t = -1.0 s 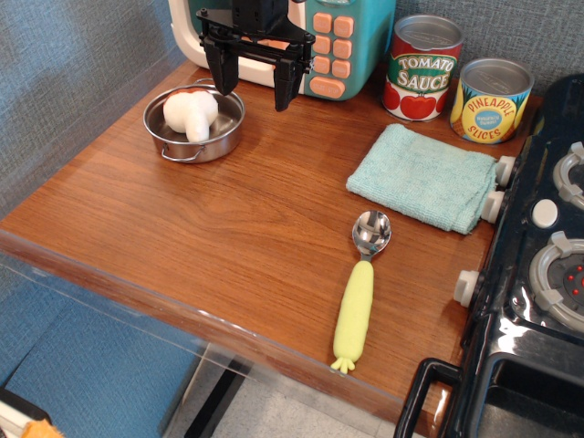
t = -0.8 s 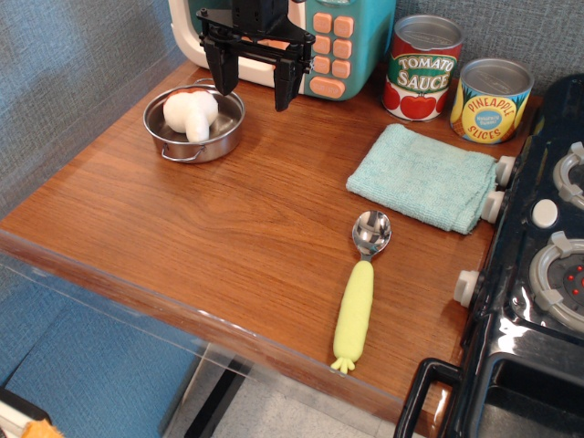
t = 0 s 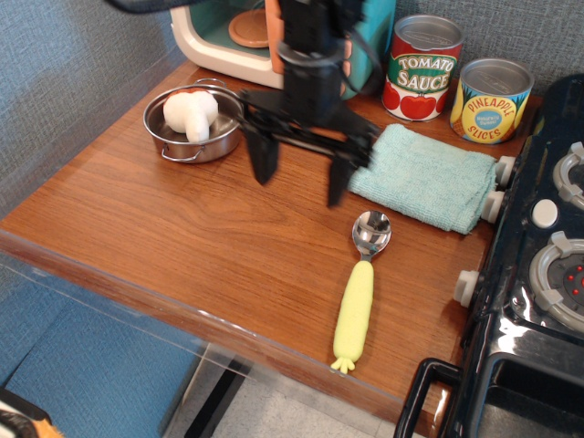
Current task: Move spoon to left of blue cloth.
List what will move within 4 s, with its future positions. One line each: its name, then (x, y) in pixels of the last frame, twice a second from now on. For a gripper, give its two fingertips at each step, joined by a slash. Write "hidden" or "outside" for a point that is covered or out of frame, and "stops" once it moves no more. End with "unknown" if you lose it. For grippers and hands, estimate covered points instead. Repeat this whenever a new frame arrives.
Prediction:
spoon with yellow-green handle: (360, 289) (360, 289) (360, 289) (355, 272) (336, 195) (314, 160) (309, 152) stops
black robot gripper: (263, 183)/(333, 205) (282, 273)/(358, 294) (306, 333)/(380, 359) (322, 325)/(361, 337) (301, 241)/(337, 251) (280, 194)/(310, 202) (265, 173)/(299, 184) (247, 150)/(298, 167) (244, 114)/(301, 131)

